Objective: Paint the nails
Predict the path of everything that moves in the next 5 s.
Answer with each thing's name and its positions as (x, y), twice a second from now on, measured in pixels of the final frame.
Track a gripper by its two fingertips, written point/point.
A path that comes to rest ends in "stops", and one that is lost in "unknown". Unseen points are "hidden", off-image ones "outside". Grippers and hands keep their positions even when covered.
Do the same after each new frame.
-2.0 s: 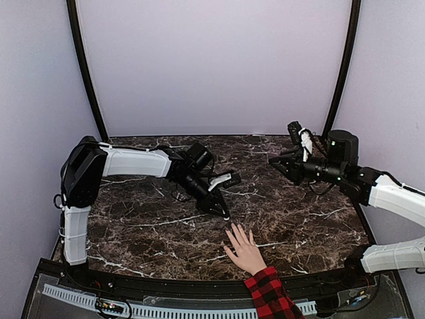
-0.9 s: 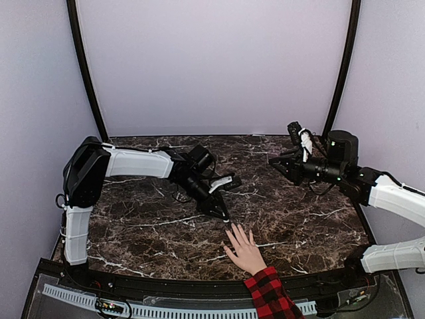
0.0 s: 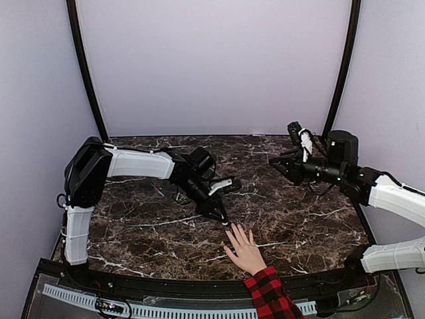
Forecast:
white-capped nail polish brush: (224, 222) (224, 221) (224, 221) (223, 220) (222, 219) (221, 217) (222, 214) (225, 212) (226, 216) (225, 219) (224, 221)
robot's left gripper: (226, 219)/(227, 221) (227, 218)/(227, 220) (226, 217)/(226, 219) (225, 216)/(226, 219) (224, 215)/(225, 217) (223, 214)/(223, 216) (224, 211)/(224, 213) (227, 208)/(227, 210) (228, 212)/(228, 214) (227, 215)/(227, 217) (226, 217)/(227, 220)

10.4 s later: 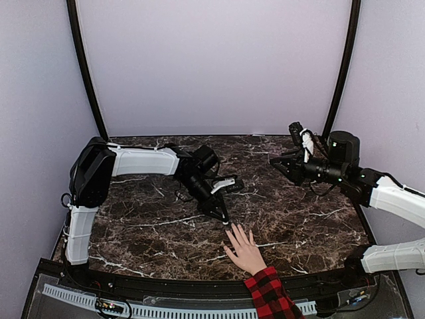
robot's left gripper: (227, 218)/(227, 221) (225, 217)/(226, 219) (224, 214)/(224, 216) (224, 209)/(224, 211) (228, 210)/(228, 212) (230, 212)/(230, 215) (229, 215)/(229, 217) (227, 216)/(228, 218) (226, 216)/(226, 219) (224, 214)/(224, 217) (224, 212)/(224, 214)

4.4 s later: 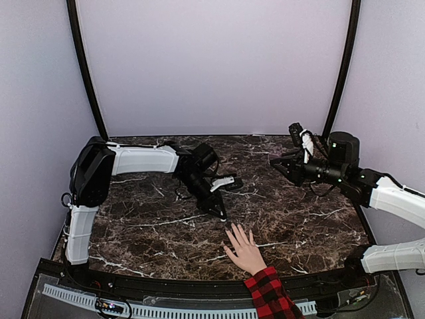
robot's left gripper: (224, 215)/(225, 217) (223, 212)/(224, 215) (227, 208)/(227, 210) (230, 211)/(230, 213) (229, 213)/(229, 215) (228, 214)/(228, 216) (225, 214)/(225, 217) (222, 208)/(222, 210) (224, 195)/(224, 198) (230, 213)/(230, 216) (228, 219)/(228, 222)

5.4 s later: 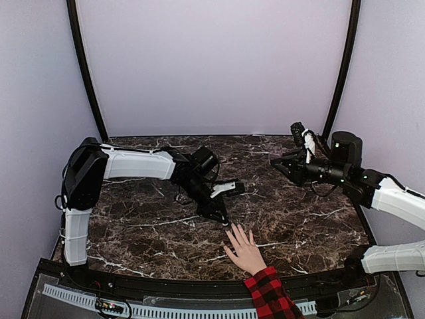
white-capped nail polish brush: (225, 223) (224, 220) (221, 211) (223, 211) (226, 218) (227, 220) (226, 221) (224, 221) (222, 216) (214, 197) (204, 175)
pink nail polish bottle: (274, 159) (274, 159) (275, 159) (275, 159) (275, 159) (275, 159) (275, 159) (275, 159) (275, 159) (273, 160) (252, 172)
robot's left gripper: (227, 219)/(227, 222) (226, 216)/(226, 218) (221, 209)/(222, 212) (227, 206)/(227, 209) (228, 214)/(228, 217) (229, 216)/(229, 219) (229, 217)/(229, 220) (227, 217)/(227, 220) (225, 213)/(225, 216) (216, 191)/(216, 195) (203, 165)/(203, 169)
robot's right gripper: (272, 161)/(275, 158) (272, 161)/(275, 158) (272, 161)/(276, 158) (273, 161)/(276, 158) (273, 161)/(276, 158) (273, 161)/(276, 158) (273, 161)/(276, 158) (273, 161)/(276, 158) (273, 161)/(276, 158) (272, 162)/(275, 158) (254, 174)/(256, 169)

